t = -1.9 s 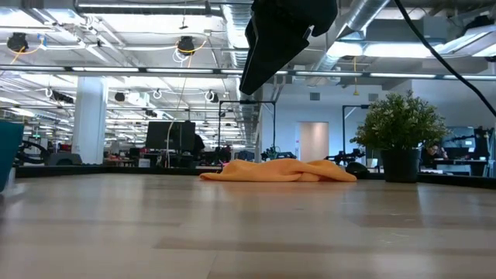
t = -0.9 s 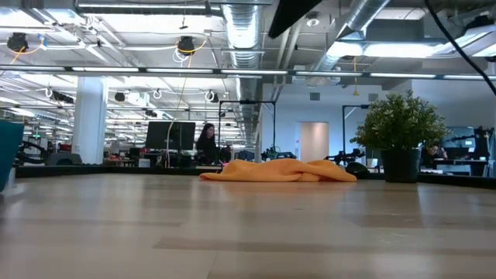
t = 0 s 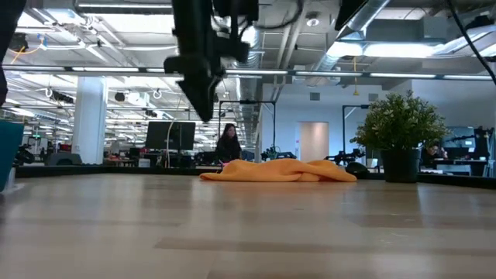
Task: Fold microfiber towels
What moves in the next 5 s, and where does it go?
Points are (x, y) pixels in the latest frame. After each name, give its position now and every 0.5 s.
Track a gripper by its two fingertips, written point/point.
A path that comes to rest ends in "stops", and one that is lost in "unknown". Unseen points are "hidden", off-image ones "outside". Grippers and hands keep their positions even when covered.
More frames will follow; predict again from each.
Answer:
orange microfiber towel: (277, 171) (277, 171) (277, 171) (274, 171) (266, 167) (250, 150) (239, 134) (231, 128) (226, 120) (229, 118) (232, 118)
robot's left gripper: (209, 116)/(206, 118) (208, 161)/(205, 165) (204, 178)/(202, 184) (204, 180)/(202, 184) (201, 163)/(201, 163) (198, 96)/(198, 96) (198, 46)/(198, 46) (200, 31)/(200, 31) (217, 14)/(217, 14) (218, 7)/(218, 7) (217, 7)/(217, 7)
robot's right gripper: (339, 26)/(336, 32) (344, 10)/(343, 20) (343, 11)/(343, 20) (345, 12)/(344, 20) (352, 20)/(346, 27) (312, 35)/(306, 38) (267, 88)/(263, 80) (224, 103)/(228, 94) (201, 111)/(215, 101) (204, 112)/(220, 105) (211, 113)/(227, 104)

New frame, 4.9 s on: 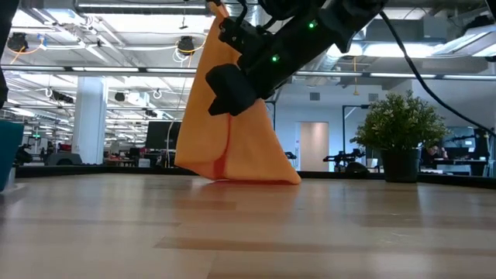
orange microfiber towel: (231, 118) (233, 118) (233, 118) (234, 117) (234, 116) (235, 115) (249, 107) (267, 97) (286, 87) (289, 98) (292, 111)
robot's left gripper: (217, 6)/(217, 6) (216, 7)/(216, 7) (214, 8)/(214, 8) (218, 6)/(218, 6) outside outside (205, 6)/(205, 6) (207, 11)/(207, 11) (223, 13)/(223, 13) (231, 30)/(231, 30) (220, 48)/(220, 48)
robot's right gripper: (209, 113)/(225, 104) (215, 111)/(231, 100) (227, 105)/(245, 93) (199, 112)/(214, 106) (202, 122)/(217, 117) (210, 121)/(211, 121) (266, 75)/(266, 75) (322, 20)/(322, 20) (331, 3)/(331, 3) (329, 22)/(329, 22) (342, 50)/(342, 50)

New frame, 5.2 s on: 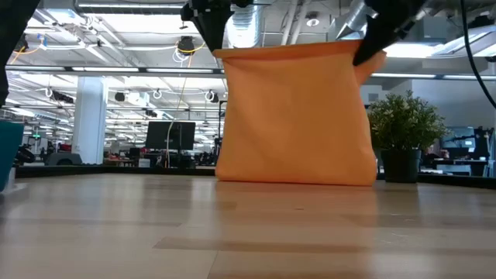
orange microfiber towel: (296, 115) (308, 123) (325, 148) (313, 155) (304, 161) (300, 165) (298, 172) (296, 179) (296, 179) (296, 179) (292, 176)
robot's left gripper: (215, 56)/(215, 56) (195, 79)/(195, 79) (165, 110)/(165, 110) (197, 112)/(197, 112) (205, 135)/(205, 135) (209, 138)/(209, 138) (202, 137)/(209, 142) (197, 115)/(203, 122) (173, 95)/(177, 102) (170, 90)/(174, 98) (171, 90)/(174, 98)
robot's right gripper: (352, 63)/(352, 63) (393, 79)/(393, 79) (439, 146)/(439, 146) (386, 141)/(386, 141) (354, 139)/(355, 139) (351, 147)/(354, 146) (346, 149)/(354, 145) (361, 149)/(357, 140) (395, 174)/(381, 162) (386, 183)/(375, 172) (387, 198)/(377, 187)

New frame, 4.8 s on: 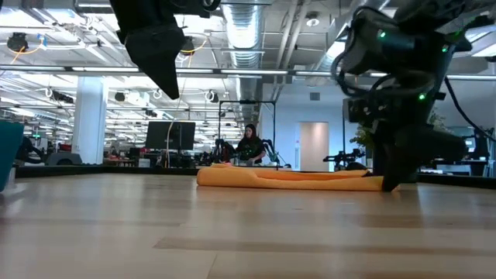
orange microfiber towel: (296, 179) (287, 172) (277, 166) (256, 165) (235, 165) (213, 164) (204, 160) (201, 158) (201, 163) (201, 168) (201, 169)
robot's left gripper: (171, 90)/(174, 98) (170, 91)/(174, 98) (169, 92)/(171, 99) (168, 93)/(171, 100) (163, 93)/(166, 101) (160, 93)/(162, 101) (156, 94)/(159, 101) (155, 95)/(157, 102) (155, 95)/(157, 102) (147, 97)/(148, 105) (148, 96)/(143, 104)
robot's right gripper: (386, 192)/(376, 181) (369, 178)/(368, 177) (295, 132)/(295, 132) (263, 128)/(263, 127) (221, 129)/(221, 128) (196, 126)/(196, 126) (182, 116)/(182, 115) (181, 115)/(179, 109) (178, 115)/(176, 101) (192, 133)/(184, 121) (273, 100)/(259, 101)

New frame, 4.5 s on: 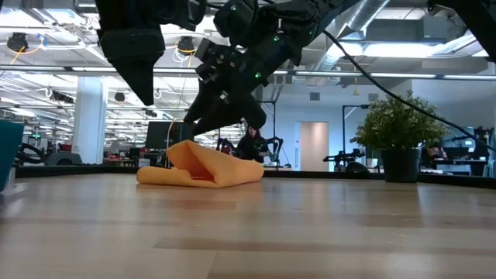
orange microfiber towel: (201, 168) (201, 169) (201, 171) (201, 172) (201, 174) (202, 174) (182, 172) (139, 163) (43, 136) (4, 120) hidden
robot's left gripper: (147, 97)/(148, 105) (148, 96)/(143, 104) (182, 135)/(174, 143) (188, 157)/(181, 159) (171, 179)/(162, 181) (180, 176)/(172, 180) (169, 191)/(164, 194) (117, 155)/(117, 155) (18, 79)/(18, 79) outside outside
robot's right gripper: (192, 133)/(184, 121) (273, 100)/(259, 101) (342, 84)/(318, 90) (336, 86)/(314, 92) (331, 88)/(311, 94) (328, 87)/(308, 93) (328, 88)/(309, 93) (336, 87)/(315, 93) (330, 85)/(311, 91) (316, 84)/(302, 91) (305, 66)/(290, 80)

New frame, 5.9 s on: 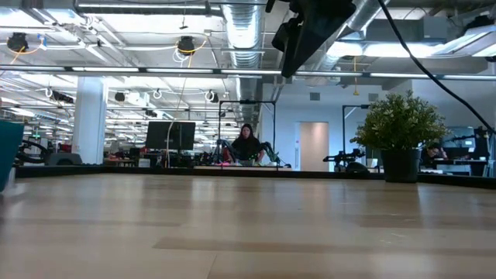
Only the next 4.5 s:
robot's left gripper: outside outside outside outside outside (98, 1)/(98, 1) (107, 36)/(107, 36) (108, 50)/(108, 50) stops
robot's right gripper: (300, 60)/(285, 75) (312, 9)/(295, 29) outside outside (372, 4)/(371, 5) (366, 25)/(365, 26) (382, 41)/(381, 42) (388, 49)/(386, 51) (388, 63)/(386, 64) (393, 87)/(390, 88)

